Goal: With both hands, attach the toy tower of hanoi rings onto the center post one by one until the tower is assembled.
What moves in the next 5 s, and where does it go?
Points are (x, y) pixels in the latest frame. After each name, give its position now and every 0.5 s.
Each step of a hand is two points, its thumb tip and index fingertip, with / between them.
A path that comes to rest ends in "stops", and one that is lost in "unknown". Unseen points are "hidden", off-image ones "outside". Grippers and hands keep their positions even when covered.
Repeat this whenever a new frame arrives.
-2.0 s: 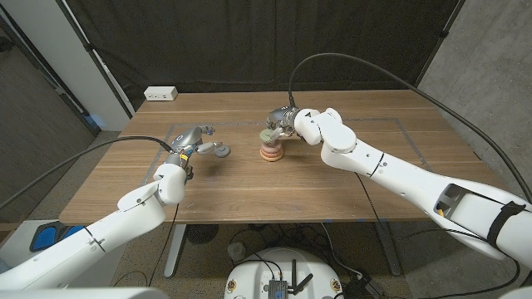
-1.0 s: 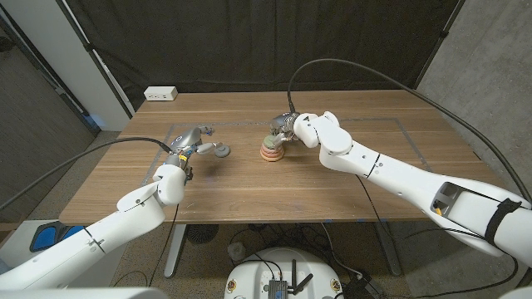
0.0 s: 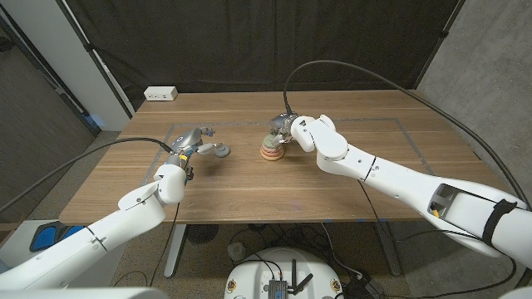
left robot hand: (221, 145)/(214, 132) (221, 145)/(214, 133) (222, 145)/(214, 133) (223, 145)/(214, 133) (222, 144)/(214, 131) (222, 142)/(214, 130) (223, 141)/(214, 128) (224, 139)/(215, 126) (227, 139)/(219, 125) (230, 139)/(222, 125) (231, 139)/(223, 125)
right robot hand: (274, 143)/(273, 133) (274, 143)/(272, 133) (275, 144)/(273, 132) (277, 144)/(276, 131) (283, 141)/(282, 127) (290, 139)/(289, 124) (296, 138)/(295, 122) (304, 138)/(304, 121) (314, 138)/(314, 120) (322, 140)/(322, 122) (327, 143)/(327, 124)

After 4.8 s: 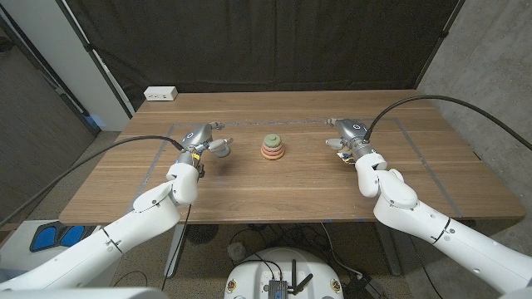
left robot hand: (232, 140)/(224, 125) (230, 139)/(223, 125) (228, 139)/(224, 125) (224, 141)/(222, 127) (220, 142)/(219, 129) (219, 144)/(219, 130) (219, 146)/(220, 133) (219, 147)/(222, 135) (220, 152)/(223, 139) (222, 156)/(224, 143) (222, 158)/(223, 144)

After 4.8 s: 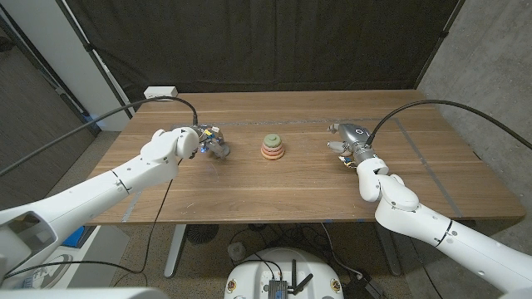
blue-gray ring: (222, 151) (222, 151) (222, 151) (222, 152) (222, 153) (222, 152) (221, 147) (218, 141) (217, 135) (220, 130) (228, 127)
left robot hand: (222, 158)/(224, 144) (222, 158)/(223, 144) (223, 159)/(223, 145) (223, 160)/(223, 146) (222, 161)/(223, 147) (221, 159)/(223, 146) (219, 154)/(222, 141) (216, 148)/(220, 135) (215, 142)/(218, 128) (218, 138)/(220, 123) (226, 135)/(228, 120)

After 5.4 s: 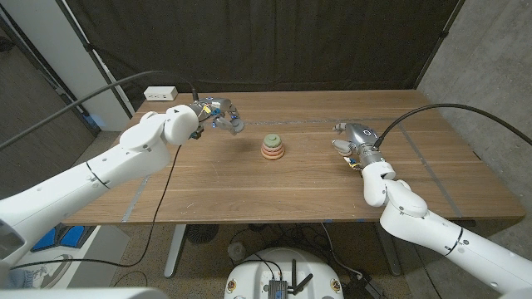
blue-gray ring: (236, 125) (245, 124) (257, 124) (264, 127) (270, 129) (272, 132) (273, 135) stops
left robot hand: (234, 133)/(236, 118) (242, 130)/(246, 116) (253, 130)/(258, 115) (261, 132)/(266, 119) (267, 134)/(272, 123) (268, 137)/(274, 125) (269, 139)/(275, 128) (269, 140)/(275, 130) (268, 140)/(275, 130) stops

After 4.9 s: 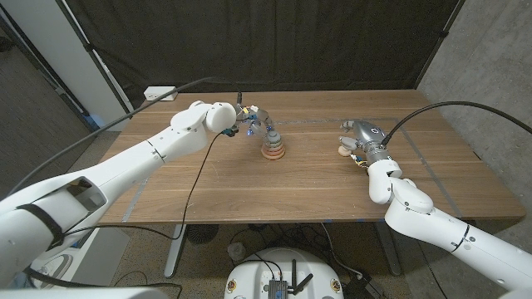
left robot hand: (264, 139)/(272, 130) (263, 140)/(269, 130) (258, 141)/(260, 129) (252, 142)/(251, 128) (246, 142)/(243, 128) (239, 142)/(236, 129) (237, 143)/(233, 131) (235, 144)/(231, 133) (233, 145)/(228, 133) (228, 144)/(223, 132) (226, 144)/(220, 133)

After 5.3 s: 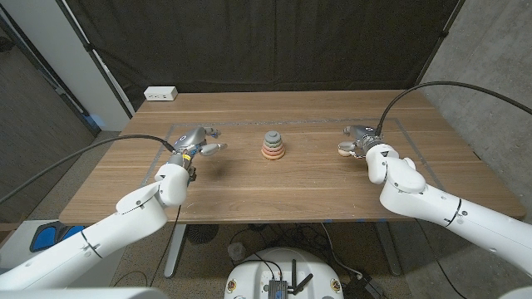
right robot hand: (338, 146)/(344, 132) (338, 148)/(345, 135) (339, 150)/(346, 139) (340, 152)/(347, 140) (339, 154)/(347, 142) stops

